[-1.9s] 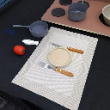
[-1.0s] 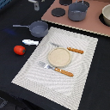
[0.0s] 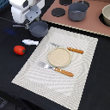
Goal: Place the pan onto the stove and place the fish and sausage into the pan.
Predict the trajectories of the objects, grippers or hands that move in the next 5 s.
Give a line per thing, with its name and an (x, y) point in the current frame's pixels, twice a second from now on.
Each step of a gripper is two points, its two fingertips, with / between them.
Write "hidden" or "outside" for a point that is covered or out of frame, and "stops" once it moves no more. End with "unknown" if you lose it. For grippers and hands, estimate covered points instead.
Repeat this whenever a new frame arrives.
shallow gray pan: (37, 29) (37, 29) (37, 29) (37, 29) (37, 29) (38, 29) (38, 29) (42, 22) (46, 10) (50, 7) (53, 8)
gripper: (28, 25)/(37, 18) (28, 29)/(38, 22) (28, 33)/(38, 27) (28, 35)/(38, 28) (29, 34)/(37, 29) (32, 34)/(34, 32) (33, 33)/(34, 33) (35, 26)/(35, 26) (41, 12)/(41, 12) (50, 7)/(50, 7) (55, 9)/(55, 9)

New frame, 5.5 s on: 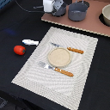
gripper: (55, 12)/(55, 12) (55, 8)/(58, 5) (50, 4)/outside (42, 15)/(49, 7) (35, 31)/(41, 22) (34, 39)/(39, 30) (31, 44)/(36, 35) (29, 44)/(34, 35) (29, 44)/(34, 35) (29, 44)/(34, 35) (30, 43)/(32, 38)

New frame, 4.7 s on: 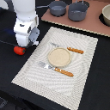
white and blue toy fish: (30, 42) (30, 43) (36, 35) (45, 17) (53, 5) (56, 2) (56, 3) (58, 8) (58, 9) stops
gripper: (29, 44)/(34, 36) (30, 42)/(32, 39) (34, 36)/(36, 33) (44, 15)/(45, 12) (54, 3)/(54, 1) (57, 1)/outside (57, 3)/(56, 0) (58, 3)/(57, 0) outside outside (51, 7)/outside

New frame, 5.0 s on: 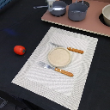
red toy tomato: (20, 50) (20, 50) (20, 50) (20, 50) (20, 50) (20, 50) hidden hidden hidden hidden (46, 14)
gripper: (51, 7)/outside (41, 18)/(41, 9) (30, 30)/(34, 20) (19, 45)/(26, 34) (14, 51)/(22, 40) (15, 55)/(23, 44) (17, 57)/(24, 46) (18, 57)/(23, 48) (22, 54)/(26, 47) (36, 36)/(39, 30) (48, 17)/(49, 12)

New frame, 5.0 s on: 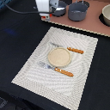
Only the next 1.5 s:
red toy tomato: (46, 14) (52, 8) (54, 3) (57, 1)
gripper: (48, 17)/(49, 12) (54, 11)/(54, 6) (57, 5)/(57, 1) (60, 1)/outside

